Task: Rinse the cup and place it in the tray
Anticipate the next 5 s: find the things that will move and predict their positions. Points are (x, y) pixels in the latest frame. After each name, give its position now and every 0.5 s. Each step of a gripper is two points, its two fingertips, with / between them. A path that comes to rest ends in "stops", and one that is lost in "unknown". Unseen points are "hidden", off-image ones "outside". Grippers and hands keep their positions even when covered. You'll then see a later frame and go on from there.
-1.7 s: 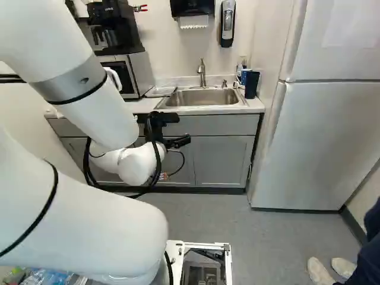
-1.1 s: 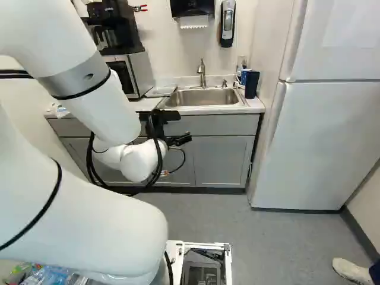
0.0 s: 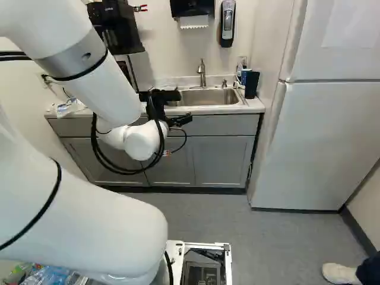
black gripper with orange tips: (153, 115)/(190, 113) (153, 107)/(190, 105) (153, 99)/(190, 97) (153, 91)/(190, 89) (153, 83)/(189, 82) (152, 77)/(189, 75) (152, 71)/(189, 69) (152, 65)/(189, 64) (151, 60)/(189, 58) (151, 55)/(188, 54) (151, 51)/(188, 50)

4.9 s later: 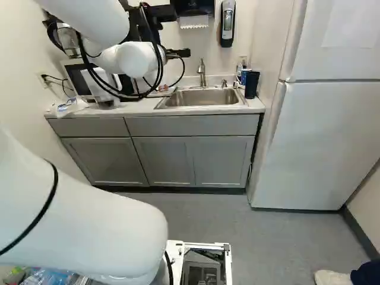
dark blue cup: (252, 85) (252, 85) (252, 85) (252, 85) (252, 85) (252, 87) (249, 88) (238, 90) (233, 92) (232, 94) (236, 96)
metal faucet handle: (202, 63) (202, 63) (202, 63) (202, 63) (202, 63) (199, 63) (194, 64) (182, 66) (172, 67) (169, 68) (169, 69)

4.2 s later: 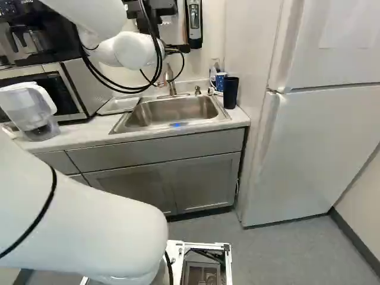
dark blue cup: (230, 93) (234, 95) (237, 97) stops
black gripper with orange tips: (150, 49)/(188, 47) (150, 49)/(188, 47) (150, 49)/(188, 47) (151, 49)/(188, 47) (154, 50)/(189, 49) (157, 53)/(190, 52) (160, 56)/(191, 55) (163, 59)/(192, 58) (164, 62)/(192, 62) stops

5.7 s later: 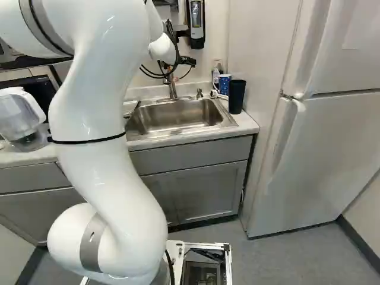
black gripper with orange tips: (166, 64)/(194, 63) (167, 62)/(194, 61) (166, 61)/(194, 60) (165, 60)/(193, 58) (163, 59)/(192, 58) (160, 60)/(189, 59) (153, 63)/(185, 63) (148, 72)/(182, 72) (147, 89)/(181, 88) (148, 103)/(180, 102) (149, 108)/(179, 107)

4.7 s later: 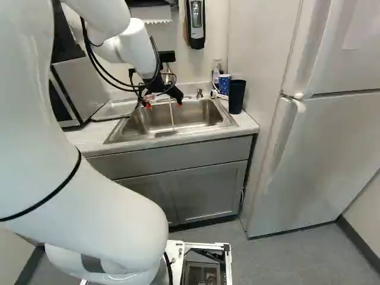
black gripper with orange tips: (150, 107)/(179, 106) (149, 108)/(179, 107) (152, 107)/(182, 106) (157, 103)/(186, 103) (160, 94)/(190, 97) (164, 86)/(194, 91) (168, 80)/(198, 86) (172, 73)/(204, 79) (177, 64)/(209, 69) (181, 61)/(213, 65) (186, 64)/(217, 69)

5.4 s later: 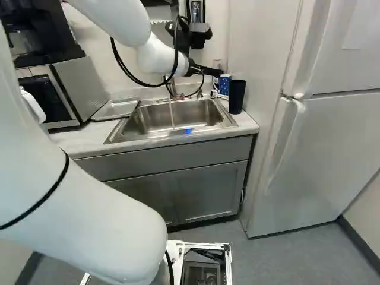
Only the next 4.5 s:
black gripper with orange tips: (191, 68)/(221, 75) (196, 74)/(226, 82) (204, 80)/(230, 91) (211, 87)/(234, 99) (217, 93)/(236, 106) (223, 91)/(240, 103) (227, 91)/(244, 103) (229, 90)/(245, 101) (229, 89)/(243, 100) (230, 87)/(243, 98)

